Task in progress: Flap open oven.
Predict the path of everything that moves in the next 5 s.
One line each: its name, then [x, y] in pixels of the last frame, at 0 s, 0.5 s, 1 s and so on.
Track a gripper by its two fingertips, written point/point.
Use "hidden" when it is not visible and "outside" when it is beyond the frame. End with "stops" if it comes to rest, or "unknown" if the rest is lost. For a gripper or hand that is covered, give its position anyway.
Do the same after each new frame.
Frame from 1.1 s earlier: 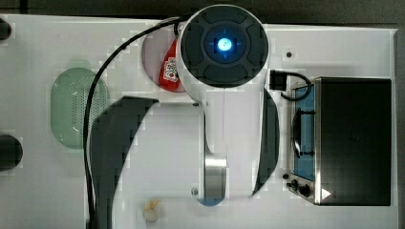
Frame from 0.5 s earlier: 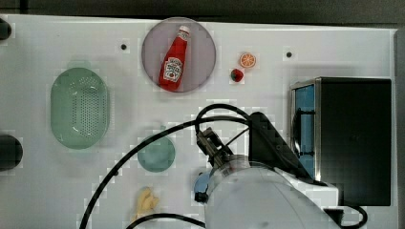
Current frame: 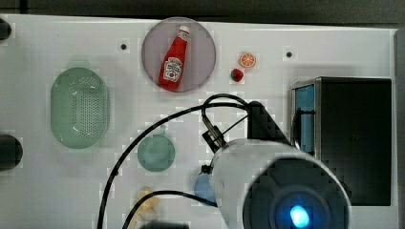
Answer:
blue oven door with black handle: [304, 132] [304, 132] [304, 132] [304, 132] [304, 132] [304, 132] [304, 132] [303, 132] [292, 131] [272, 131] [268, 130]
gripper: [232, 167]/[222, 152] [244, 161]/[235, 149] [285, 142]/[273, 134] [318, 142]/[306, 138] [321, 143]/[311, 140] [315, 145]/[305, 143] [313, 140]/[303, 138] [300, 136]/[290, 136] [275, 129]/[266, 131] [253, 133]/[245, 134] [246, 139]/[239, 140]

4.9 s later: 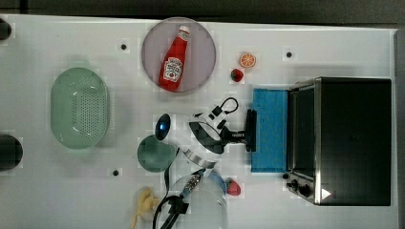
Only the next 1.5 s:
gripper: [247, 139]/[240, 140] [245, 137]/[238, 137] [239, 124]/[231, 118] [244, 120]/[236, 109]

